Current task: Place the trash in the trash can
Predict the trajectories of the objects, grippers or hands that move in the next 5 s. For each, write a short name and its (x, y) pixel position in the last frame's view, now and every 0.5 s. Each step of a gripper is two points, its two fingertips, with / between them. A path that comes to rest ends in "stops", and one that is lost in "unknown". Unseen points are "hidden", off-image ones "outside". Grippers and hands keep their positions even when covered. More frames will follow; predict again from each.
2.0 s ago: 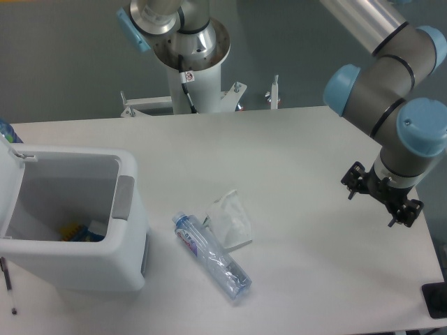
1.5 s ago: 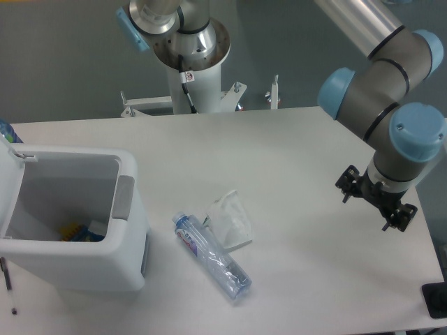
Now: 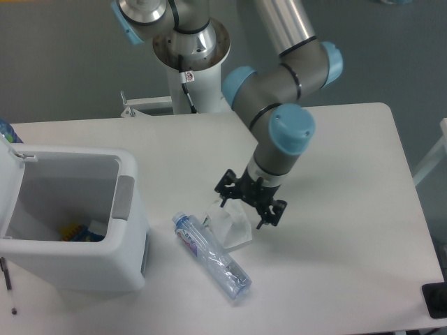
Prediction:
crumpled white wrapper: (229, 221) (229, 221) (231, 225) (235, 230) (247, 239) (259, 244) (261, 253) (248, 253) (200, 232) (145, 214) (97, 209)
gripper: (256, 225)/(223, 205) (245, 226)/(215, 210) (238, 227)/(221, 219) (234, 225)/(226, 221) (239, 229)/(235, 227) (254, 228)/(252, 227) (256, 241)/(253, 240) (238, 233)/(234, 232) (200, 215)/(196, 213) (132, 190)/(127, 188) (75, 184)/(62, 177)

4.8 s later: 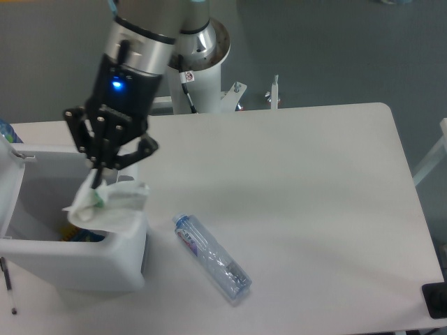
crumpled white wrapper: (109, 205) (83, 213) (84, 218) (85, 223) stops
gripper: (94, 185)/(88, 182) (92, 188)/(44, 163) (105, 196)/(51, 169) (196, 227)/(143, 213) (250, 259)/(202, 258) (267, 269)/(225, 277) (277, 272)/(239, 285) (270, 279)/(233, 294) (259, 279)/(222, 294) (256, 277)/(220, 290) (248, 279)/(226, 287)

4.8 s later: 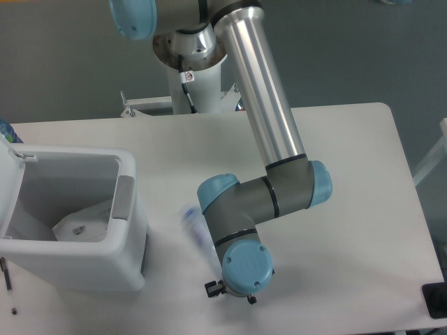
clear plastic bottle: (213, 251) (217, 246) (222, 243) (225, 243) (230, 246) (234, 244) (213, 237) (133, 225) (74, 218) (62, 224) (74, 233)
gripper: (250, 278)/(225, 287) (248, 279)/(227, 286) (254, 275)/(234, 282) (255, 278)/(233, 285) (265, 278)/(239, 284) (276, 267)/(243, 267) (251, 259)/(213, 252) (163, 247)/(119, 230) (82, 237)/(40, 216) (67, 244)/(25, 221) (84, 243)/(26, 209)

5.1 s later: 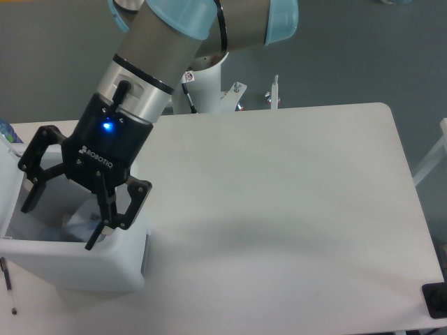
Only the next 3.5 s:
gripper: (85, 244)/(27, 210) (169, 258)/(106, 230) (260, 262)/(204, 245) (330, 254)/(279, 243) (390, 246)/(341, 239) (398, 227)/(352, 212) (383, 212)/(347, 186) (382, 207)/(349, 180)

